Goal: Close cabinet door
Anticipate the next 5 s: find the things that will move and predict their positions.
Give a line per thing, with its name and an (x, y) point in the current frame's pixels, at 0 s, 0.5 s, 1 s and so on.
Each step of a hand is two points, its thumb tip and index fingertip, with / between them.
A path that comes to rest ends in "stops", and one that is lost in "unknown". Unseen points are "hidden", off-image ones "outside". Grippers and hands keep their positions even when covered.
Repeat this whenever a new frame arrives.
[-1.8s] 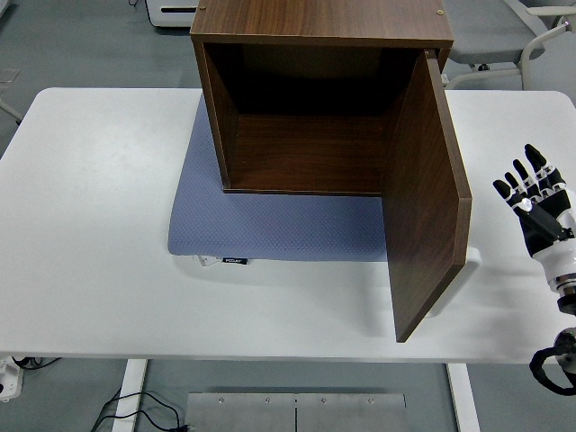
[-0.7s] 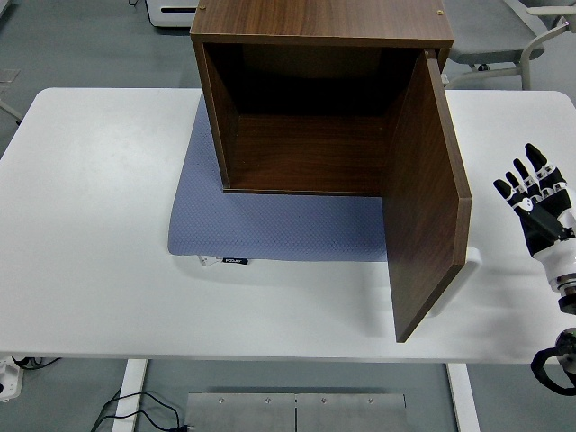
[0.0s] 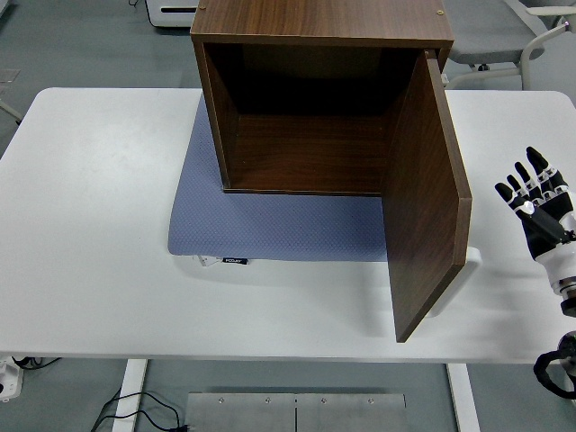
black and white robot hand: (497, 185)/(528, 149) (497, 181)/(529, 145) (506, 179)/(539, 143) (515, 180)/(548, 141) (518, 184)/(545, 139) (525, 210)/(545, 159) (531, 243)/(541, 184) (534, 284)/(533, 217) (532, 313)/(523, 243) (526, 320)/(511, 243) (494, 336)/(479, 253)

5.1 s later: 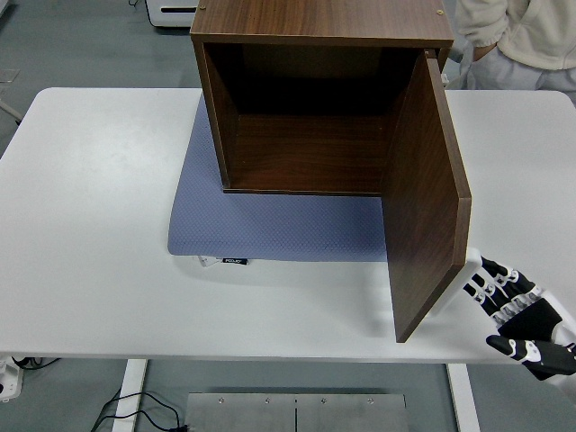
brown wooden cabinet door with white handle: (424, 196) (424, 196) (408, 195) (392, 193) (377, 187) (365, 180) (354, 172) (343, 163) (334, 154) (327, 146) (323, 137)
black and white robot hand: (488, 339)/(472, 256) (460, 352)/(443, 265) (430, 359)/(413, 268) (405, 353)/(390, 261) (379, 345)/(366, 251) (361, 330)/(348, 236) (346, 304)/(342, 214) (325, 286)/(329, 201) (304, 276)/(311, 194) (287, 261)/(293, 181) (273, 242)/(278, 176)

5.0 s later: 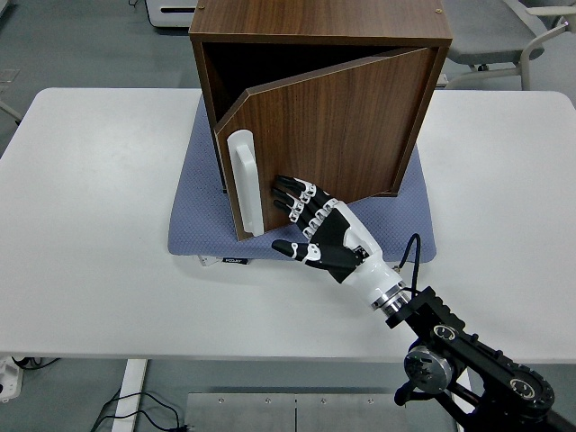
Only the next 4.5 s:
brown wooden cabinet door with white handle: (323, 138) (320, 126) (320, 118) stops
black and white robot hand: (273, 244)/(278, 177) (274, 209)/(285, 149) (271, 184)/(281, 127) (288, 153)/(303, 116) (307, 157)/(320, 115) (353, 183)/(362, 126) (376, 216)/(385, 150) (420, 212)/(435, 152) (458, 195)/(483, 148) (481, 181)/(514, 141)

